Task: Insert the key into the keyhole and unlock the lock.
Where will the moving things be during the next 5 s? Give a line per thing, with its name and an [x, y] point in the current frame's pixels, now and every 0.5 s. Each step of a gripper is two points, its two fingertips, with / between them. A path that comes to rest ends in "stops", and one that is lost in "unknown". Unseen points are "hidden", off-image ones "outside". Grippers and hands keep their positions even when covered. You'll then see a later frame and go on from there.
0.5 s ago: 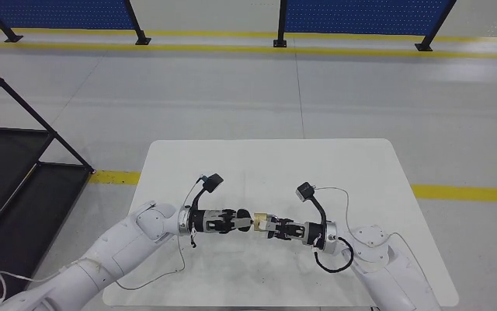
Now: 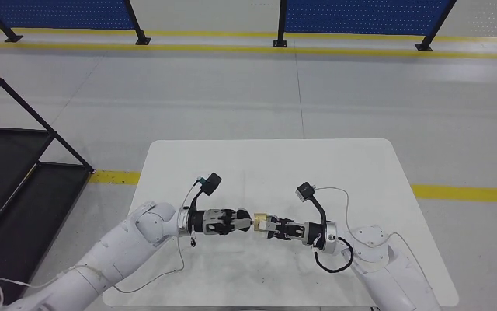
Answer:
robot's left gripper: [252, 221]/[252, 221] [253, 223]/[253, 224] [253, 223]/[253, 223] [254, 223]/[254, 223] [255, 226]/[255, 226] [255, 226]/[255, 227] [255, 224]/[255, 225] [254, 224]/[254, 225] [201, 195]/[223, 238] [183, 193]/[209, 239] [183, 193]/[209, 239]

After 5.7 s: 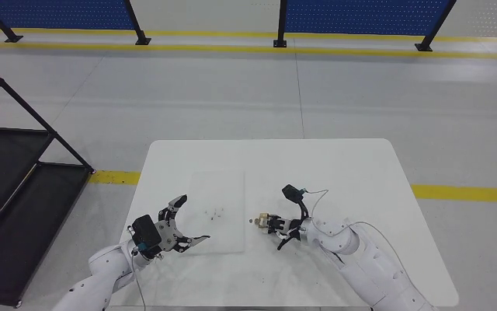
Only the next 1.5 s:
robot's right gripper: [261, 222]/[261, 222] [262, 224]/[263, 224] [258, 217]/[281, 225] [263, 207]/[294, 209]

